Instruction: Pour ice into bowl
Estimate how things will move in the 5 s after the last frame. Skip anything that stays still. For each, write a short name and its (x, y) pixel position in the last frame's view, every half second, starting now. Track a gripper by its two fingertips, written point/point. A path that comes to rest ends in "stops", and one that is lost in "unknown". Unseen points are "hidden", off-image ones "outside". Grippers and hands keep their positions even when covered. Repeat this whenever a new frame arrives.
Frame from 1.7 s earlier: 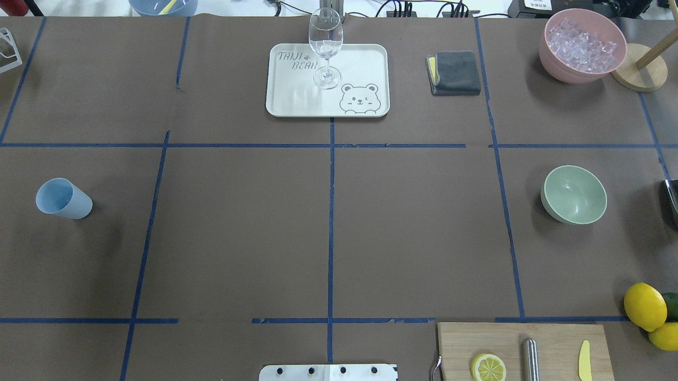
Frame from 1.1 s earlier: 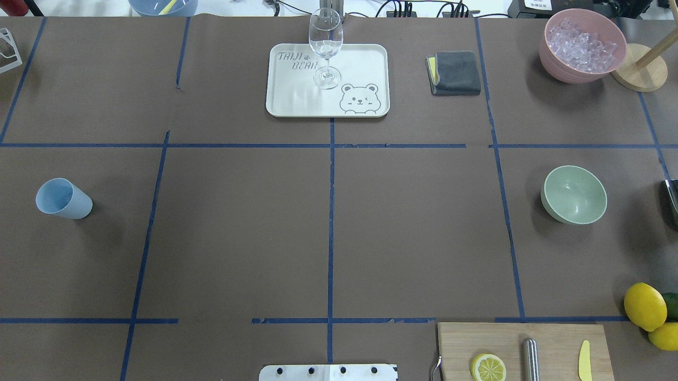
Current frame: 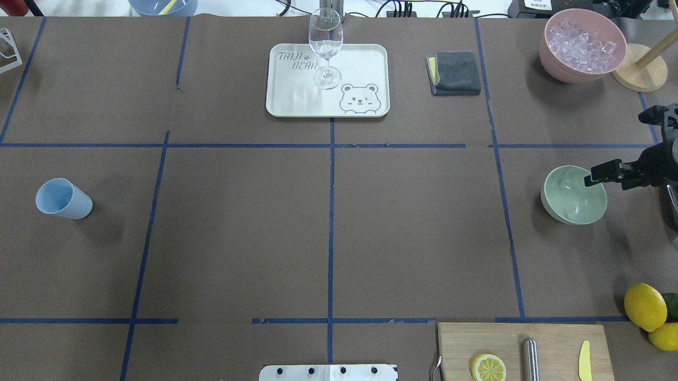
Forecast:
green bowl: (574, 195) (574, 195) (568, 195) (561, 190) (517, 160) (395, 169) (297, 178) (247, 184) (243, 196) stops
robot's left gripper: outside outside outside outside/(25, 179) outside/(43, 198) (20, 224)/(63, 224) (41, 224)/(82, 223) (45, 220)/(86, 218) (43, 218)/(84, 217) (53, 218)/(94, 216) (55, 210)/(96, 209)
robot's right gripper: (587, 182)/(622, 185) (581, 199)/(614, 201) (587, 204)/(594, 205) (586, 197)/(587, 197) (537, 167)/(539, 168) (419, 170)/(421, 171) (316, 191)/(318, 191) (277, 191)/(279, 192) (270, 202)/(273, 203) (246, 203)/(282, 211) (239, 200)/(280, 209)

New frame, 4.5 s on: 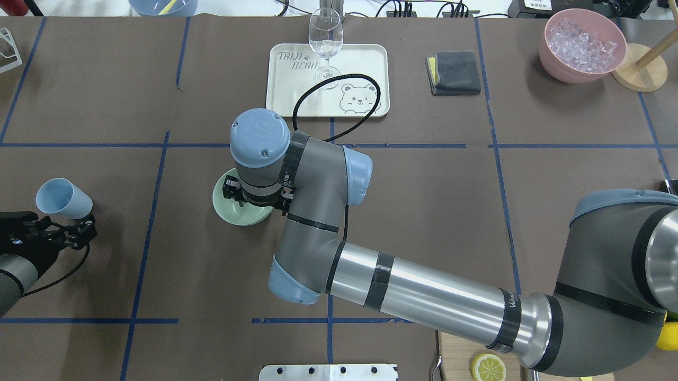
light blue cup: (64, 199) (64, 199) (64, 198) (62, 195) (58, 177) (87, 155) (123, 139) (155, 151) (166, 150) (190, 155) (200, 166)
robot's left gripper: (53, 218)/(94, 216) (55, 210)/(96, 209) (48, 201)/(90, 200) (55, 197)/(92, 196) (52, 177)/(84, 177) (81, 156)/(113, 159) (114, 141)/(149, 148) (143, 152)/(175, 163) (153, 151)/(184, 166) (169, 141)/(193, 163) (192, 149)/(204, 175)
robot's right gripper: (245, 203)/(282, 211) (239, 200)/(280, 209) (239, 199)/(280, 208) (240, 195)/(282, 205) (254, 186)/(296, 196) (310, 181)/(350, 192) (327, 178)/(367, 190) (346, 178)/(386, 188) (354, 178)/(395, 188) stops

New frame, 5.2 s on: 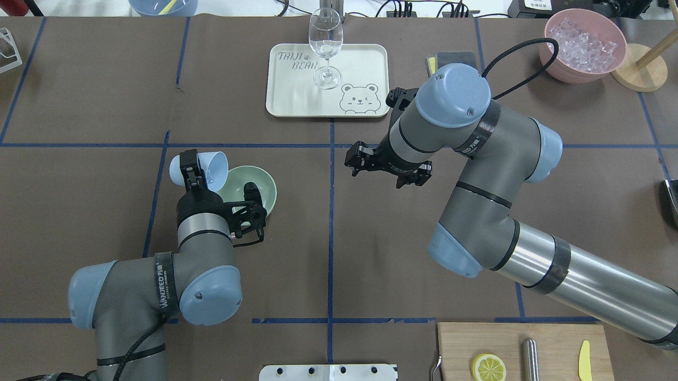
light blue cup: (199, 170) (188, 169) (188, 169) (189, 168) (190, 166) (196, 164) (197, 162) (189, 166) (163, 170) (107, 184) (75, 191)
robot's left gripper: (192, 151)/(199, 178) (186, 150)/(185, 176) (188, 151)/(182, 175) (191, 148)/(182, 172) (191, 147)/(182, 170) (193, 145)/(192, 168) (189, 144)/(198, 166) (172, 150)/(190, 171) (141, 159)/(169, 176) (90, 175)/(122, 190) (69, 183)/(102, 197)

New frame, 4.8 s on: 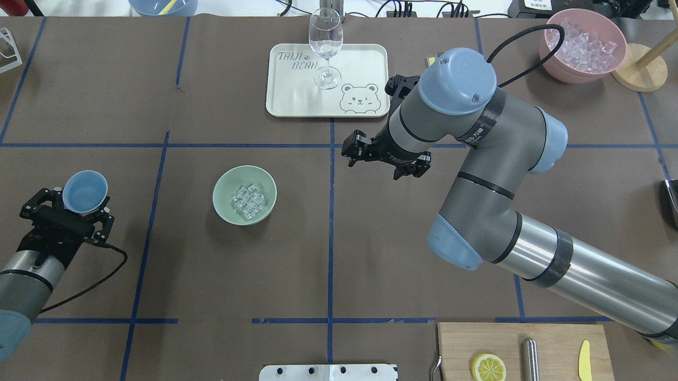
light blue cup: (86, 193) (61, 188) (48, 188) (45, 192) (54, 194) (55, 199) (50, 204) stops
robot's left gripper: (75, 182)/(108, 196) (55, 181)/(88, 193) (42, 184)/(74, 192) (42, 188)/(73, 194) (54, 191)/(83, 195) (53, 195)/(82, 200) (27, 197)/(67, 206) (34, 198)/(72, 207) (15, 186)/(55, 197) outside/(32, 172) outside/(21, 155)
robot's right gripper: (352, 163)/(393, 175) (352, 163)/(393, 175) (351, 163)/(392, 175) (350, 163)/(392, 174) (349, 163)/(391, 175) (349, 163)/(390, 175) (346, 163)/(387, 175) (336, 170)/(378, 181) (305, 185)/(347, 195) (265, 186)/(307, 195) (259, 189)/(299, 197)

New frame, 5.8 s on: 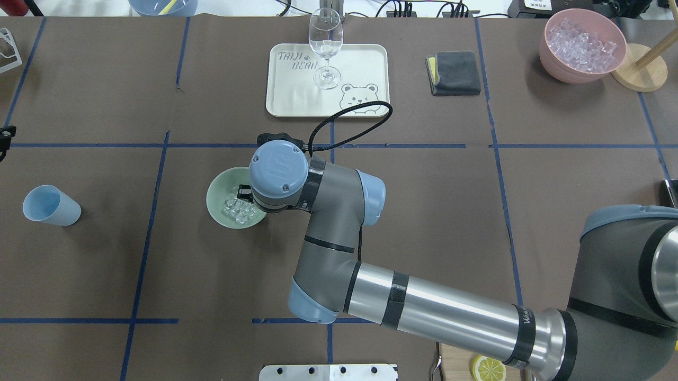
green bowl: (237, 198) (254, 189) (330, 168) (437, 165) (533, 178) (573, 196) (587, 200) stops
ice cubes: (240, 206) (256, 199) (328, 180) (431, 177) (523, 189) (562, 206) (575, 209) stops
robot's left gripper: outside/(13, 130) outside/(5, 128) outside outside outside outside outside outside outside outside outside
robot's right gripper: (268, 203)/(272, 204) (282, 196)/(284, 197) (360, 177)/(362, 178) (460, 161)/(463, 161) (564, 180)/(566, 180) (598, 200)/(600, 201) (617, 200)/(627, 201) (670, 184)/outside outside outside outside

